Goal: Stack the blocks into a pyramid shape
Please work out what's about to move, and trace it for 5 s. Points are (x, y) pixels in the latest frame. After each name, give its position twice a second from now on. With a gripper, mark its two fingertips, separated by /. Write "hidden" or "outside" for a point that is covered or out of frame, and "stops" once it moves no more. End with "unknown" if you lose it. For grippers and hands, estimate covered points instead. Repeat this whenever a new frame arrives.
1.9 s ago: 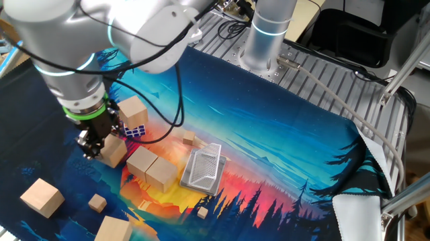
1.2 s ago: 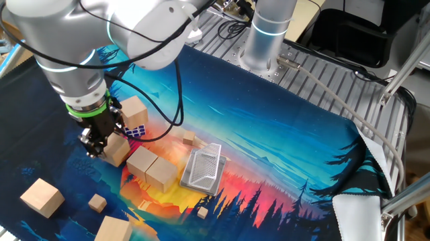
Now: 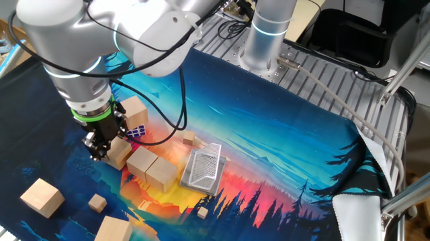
gripper: (109, 157)/(122, 143) (110, 157)/(124, 142) (113, 156)/(127, 142) (114, 156)/(128, 142) (117, 156)/(130, 142) stops

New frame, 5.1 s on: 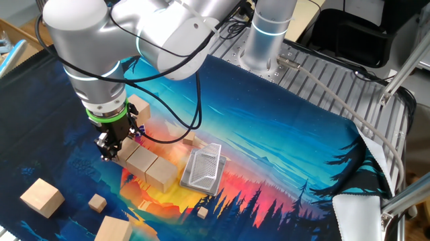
gripper: (118, 157)/(131, 143) (118, 158)/(131, 143) (118, 158)/(131, 143) (116, 159)/(132, 142) (112, 161)/(134, 136) (114, 160)/(133, 139) (115, 160)/(133, 138) (115, 158)/(134, 136) (110, 152)/(128, 128) (107, 146)/(122, 121) (110, 137)/(122, 111)

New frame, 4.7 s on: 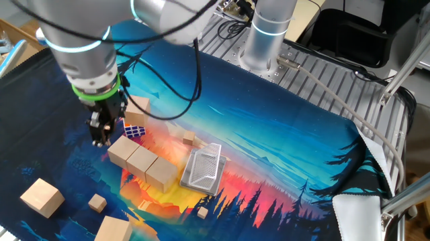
gripper: (109, 139)/(122, 114) (110, 137)/(124, 104) (112, 136)/(123, 104) (114, 136)/(122, 104) (113, 137)/(121, 105) (115, 136)/(123, 105) (115, 136)/(122, 104) (118, 128)/(128, 96) (128, 117)/(137, 87) (124, 120)/(132, 91) (129, 118)/(138, 90)

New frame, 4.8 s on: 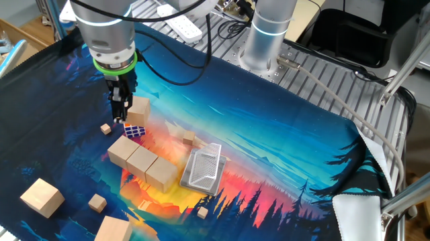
large wooden cube: (136, 111) (137, 111) (137, 111) (136, 111) (134, 111) (131, 112) (133, 119) (128, 128) stops
gripper: (125, 120)/(133, 91) (129, 118)/(138, 89) (131, 117)/(140, 90) (133, 115)/(141, 94) (133, 113)/(139, 97) (125, 115)/(134, 100) (125, 123)/(134, 108) (121, 131)/(132, 114) stops

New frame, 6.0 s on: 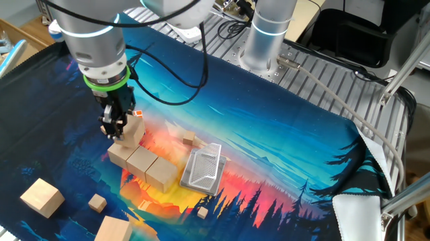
large wooden cube: (130, 131) (131, 136) (133, 143) stops
gripper: (122, 136)/(131, 119) (124, 144)/(134, 127) (125, 149)/(136, 131) (124, 150)/(135, 133) (124, 149)/(136, 133) (124, 150)/(136, 134) (123, 150)/(136, 134) (123, 150)/(136, 134) (123, 150)/(136, 134) (119, 154)/(139, 127) (112, 148)/(131, 117)

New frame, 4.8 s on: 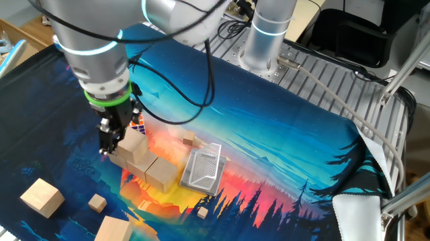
gripper: (116, 151)/(136, 121) (106, 144)/(118, 118) (104, 150)/(114, 130) (104, 170)/(115, 149) (117, 174)/(128, 153) (126, 172)/(139, 151) (141, 157)/(152, 136) (144, 158)/(150, 136) stops

